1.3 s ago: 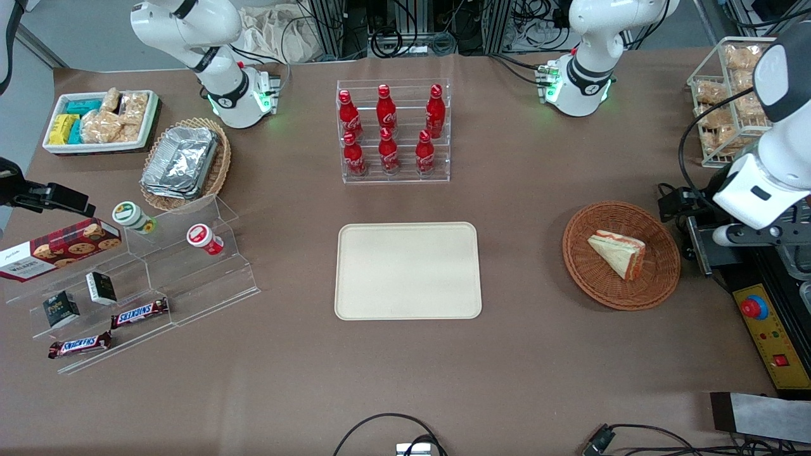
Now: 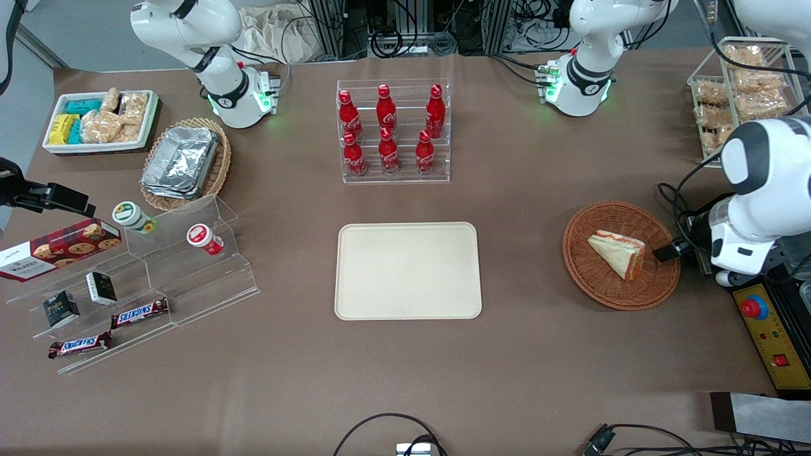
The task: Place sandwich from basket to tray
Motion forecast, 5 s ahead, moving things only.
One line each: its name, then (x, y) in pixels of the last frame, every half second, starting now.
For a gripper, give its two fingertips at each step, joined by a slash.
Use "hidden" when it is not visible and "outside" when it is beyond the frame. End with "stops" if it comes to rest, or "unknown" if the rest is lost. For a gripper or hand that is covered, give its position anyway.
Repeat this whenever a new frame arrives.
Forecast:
triangular sandwich: (620, 253) (620, 253) (620, 253) (620, 253) (622, 254) (628, 253) (631, 251) hidden hidden hidden (461, 271)
gripper: (657, 254)/(690, 235) (637, 261)/(665, 242) (625, 263)/(652, 245) (616, 256)/(643, 239) (616, 255)/(632, 245) (632, 251)/(642, 245) (608, 245)/(617, 243) (529, 239)/(538, 238) (475, 240)/(483, 239) (459, 254)/(467, 254) (454, 264)/(467, 264)

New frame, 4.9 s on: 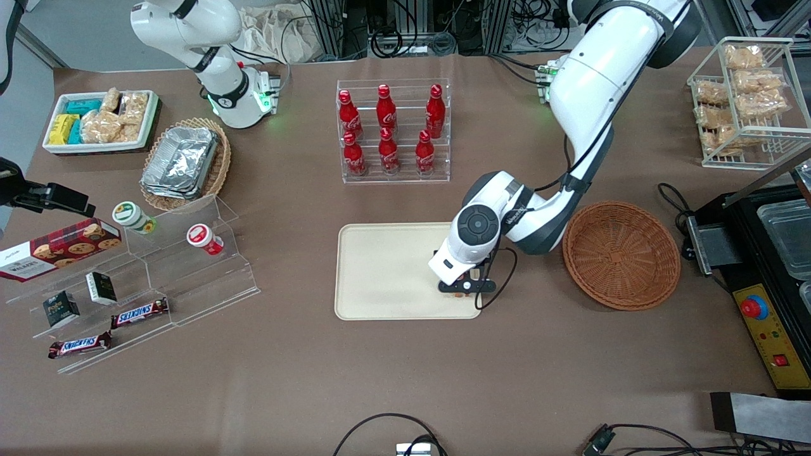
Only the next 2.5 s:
gripper: (456, 263)/(464, 263) (452, 259)/(484, 258) (497, 244)/(538, 239) (550, 217)/(592, 208) (623, 208)/(666, 191) (658, 196)/(704, 184)

